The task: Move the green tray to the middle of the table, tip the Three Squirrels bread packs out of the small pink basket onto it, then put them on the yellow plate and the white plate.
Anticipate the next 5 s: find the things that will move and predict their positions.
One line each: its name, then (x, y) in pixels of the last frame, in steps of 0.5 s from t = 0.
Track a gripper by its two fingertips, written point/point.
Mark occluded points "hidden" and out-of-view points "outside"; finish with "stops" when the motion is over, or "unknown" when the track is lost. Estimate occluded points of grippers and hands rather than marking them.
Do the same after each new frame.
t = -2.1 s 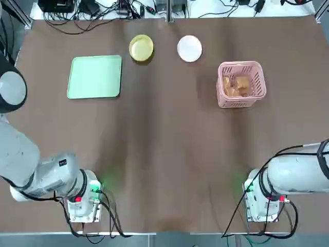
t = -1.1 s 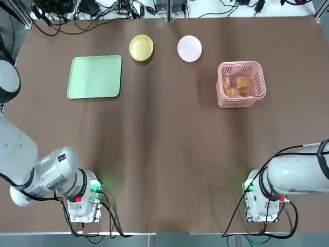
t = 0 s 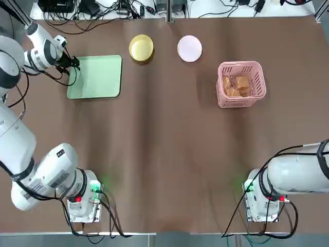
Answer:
green tray: (95, 77) (97, 77) (101, 86) (107, 98) (131, 107) (150, 103) (158, 102) stops
left gripper: (69, 75)/(80, 70) (72, 73)/(76, 70) (77, 82)/(79, 80) (82, 94)/(84, 92) (106, 95)/(108, 93) (124, 93)/(127, 92) (118, 76)/(125, 74) (96, 49)/(109, 46) outside outside outside
right gripper: outside outside outside outside outside (279, 6)/(299, 4) (277, 9)/(297, 8) (273, 15)/(293, 13) (250, 38)/(266, 35) (223, 66)/(238, 62) (211, 82)/(225, 79)

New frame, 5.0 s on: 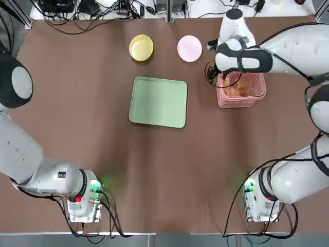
small pink basket: (241, 84) (241, 84) (238, 82) (235, 74) (226, 59) (197, 62) (173, 71) (156, 82) (151, 83) (146, 83) (142, 83)
wrapped bread pack: (242, 82) (242, 82) (240, 79) (236, 71) (229, 56) (202, 62) (179, 72) (164, 83) (158, 85) (154, 85) (152, 84)
wrapped bread pack: (244, 90) (244, 90) (242, 87) (239, 78) (230, 63) (202, 69) (180, 80) (163, 92) (158, 93) (154, 93) (152, 92)
wrapped bread pack: (227, 83) (227, 83) (227, 81) (226, 73) (218, 56) hidden hidden hidden hidden hidden hidden
wrapped bread pack: (232, 93) (232, 93) (231, 89) (230, 81) (222, 65) (194, 68) (171, 78) (155, 89) (151, 91) hidden hidden
right gripper: (211, 82)/(225, 79) (213, 90)/(224, 86) (216, 87)/(219, 86) (214, 78)/(217, 77) (204, 57)/(207, 57) (178, 54)/(181, 55) (157, 61)/(160, 62) (142, 71)/(145, 72) (138, 71)/(141, 73) (138, 70)/(140, 72) (136, 72)/(138, 74)

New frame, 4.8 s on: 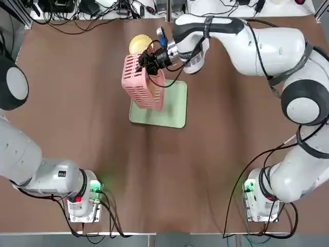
small pink basket: (143, 82) (139, 84) (136, 85) (135, 85) (134, 85) (136, 85) (137, 85) (141, 85) (140, 78) (138, 70) (135, 63)
wrapped bread pack: (152, 84) hidden hidden hidden hidden hidden hidden hidden hidden hidden (178, 90)
wrapped bread pack: (152, 92) hidden hidden hidden hidden (158, 110) (161, 111) stops
wrapped bread pack: hidden hidden hidden hidden hidden (151, 97) (152, 96) (154, 95) (155, 94) (157, 92) (158, 91)
right gripper: (137, 69)/(139, 72) (135, 75)/(137, 77) (134, 78)/(136, 80) (134, 79)/(136, 81) (135, 80)/(137, 81) (138, 81)/(141, 83) (140, 82)/(142, 83) (146, 80)/(148, 82) (146, 74)/(148, 75) (144, 67)/(146, 68) (141, 60)/(143, 61)

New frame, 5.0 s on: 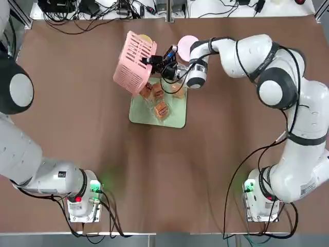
small pink basket: (135, 63) (132, 68) (127, 68) (126, 68) (125, 68) (124, 67) (125, 65) (124, 62) (132, 57) (151, 49) (178, 48)
wrapped bread pack: (145, 91) (144, 93) (143, 94) (142, 95) (140, 96) stops
left gripper: outside outside (76, 22)/(93, 22) (77, 24)/(94, 24) (78, 25)/(95, 26) (79, 25)/(96, 27) (80, 26)/(97, 28) (82, 27)/(99, 29) (85, 33)/(101, 35) (96, 54)/(111, 57) (109, 68)/(124, 67)
right gripper: (141, 60)/(143, 61) (136, 64)/(138, 65) (132, 64)/(134, 66) (130, 64)/(132, 66) (128, 64)/(130, 66) (127, 63)/(129, 65) (128, 61)/(130, 62) (128, 56)/(130, 58) (136, 49)/(138, 51) (154, 39)/(156, 40) (178, 37)/(180, 39)

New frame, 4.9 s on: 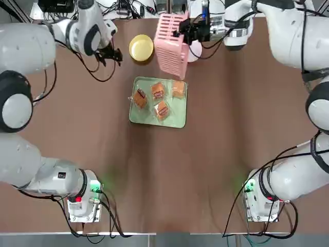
small pink basket: (172, 45) (203, 57) (222, 66) (239, 74) (256, 82) (260, 84) stops
wrapped bread pack: (158, 91) (158, 91) (158, 91) (159, 91) (160, 92) (160, 91) (160, 91) (159, 91) (158, 92) (155, 92) (146, 86)
wrapped bread pack: (139, 98) (139, 99) (139, 100) (139, 102) (139, 104) stops
left gripper: (105, 65)/(120, 65) (127, 76)/(141, 73) (129, 81)/(143, 78) (127, 84)/(141, 82) (124, 88)/(139, 87) (133, 87)/(147, 87) (143, 86)/(157, 86) (154, 84)/(168, 84) (155, 88)/(167, 90) (153, 90)/(164, 91) (142, 78)/(153, 80)
right gripper: (173, 33)/(175, 35) (198, 51)/(201, 52) (213, 62)/(215, 63) (225, 71)/(228, 72) (237, 80)/(240, 81) (238, 83)/(243, 84) (236, 84)/(243, 84) (235, 84)/(244, 85) (251, 47)/(265, 49) (268, 16)/(287, 18) (284, 11)/(306, 12)

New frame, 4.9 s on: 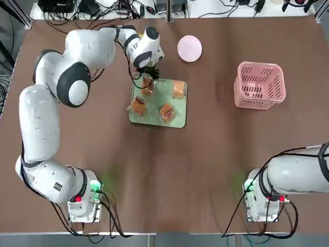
wrapped bread pack: (147, 86) (143, 85) (140, 85) stops
left gripper: (144, 80)/(154, 81) (136, 71)/(148, 74) (133, 66)/(146, 70) (145, 83)/(160, 88) (146, 103)/(162, 109) (147, 95)/(163, 100) (141, 78)/(157, 82) (111, 33)/(128, 34) (99, 20)/(117, 21) outside outside

